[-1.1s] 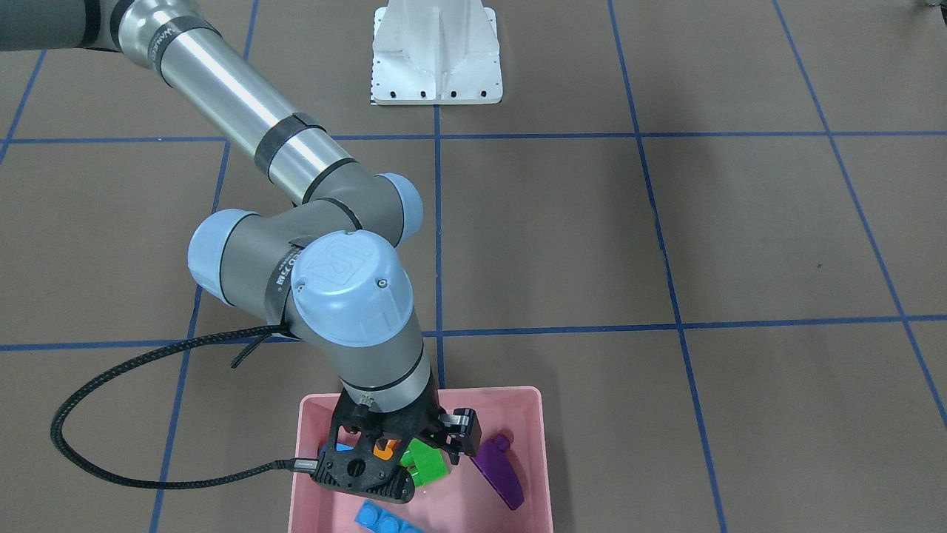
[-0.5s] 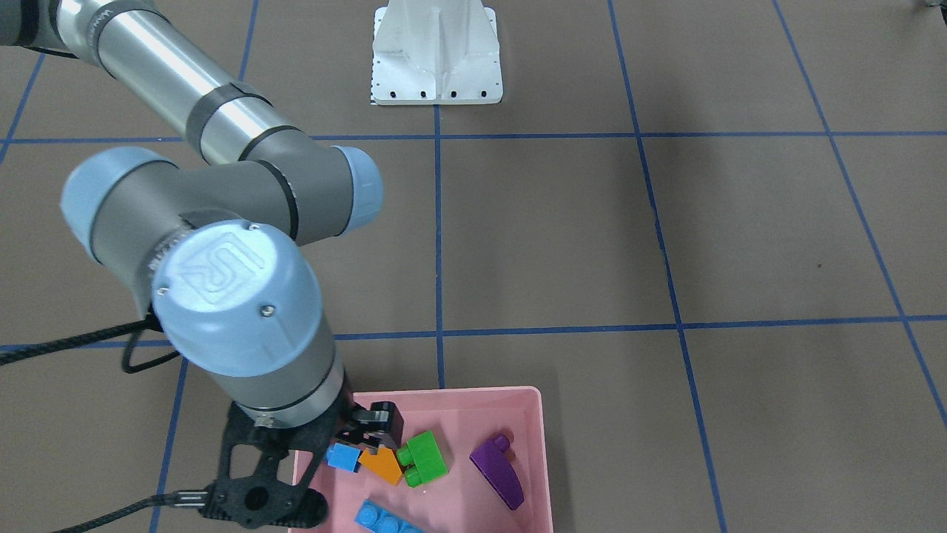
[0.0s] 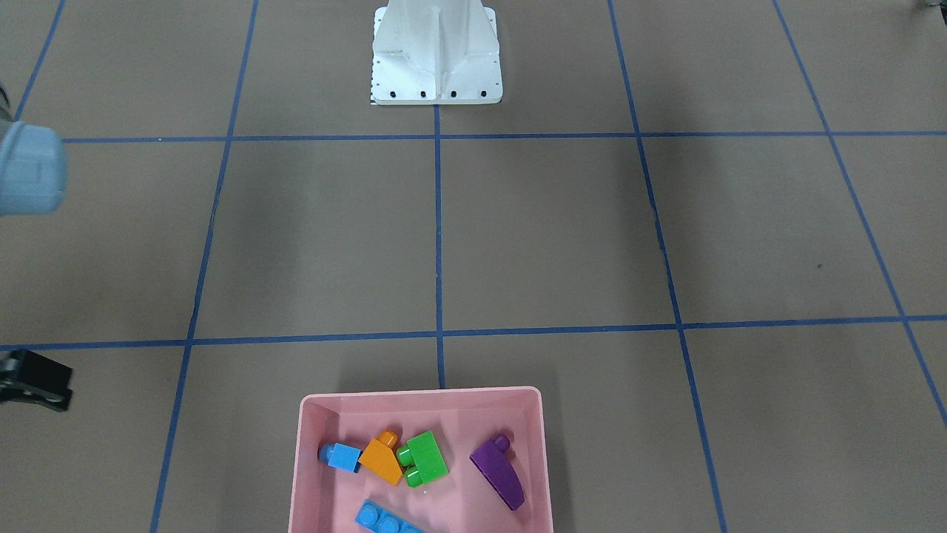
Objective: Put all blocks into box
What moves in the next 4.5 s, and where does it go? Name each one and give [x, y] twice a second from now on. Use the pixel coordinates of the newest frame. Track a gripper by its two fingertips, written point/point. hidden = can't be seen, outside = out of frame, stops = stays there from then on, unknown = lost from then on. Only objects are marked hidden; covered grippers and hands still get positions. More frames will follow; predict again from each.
robot's right gripper: [82, 405]/outside outside outside outside outside outside outside stops

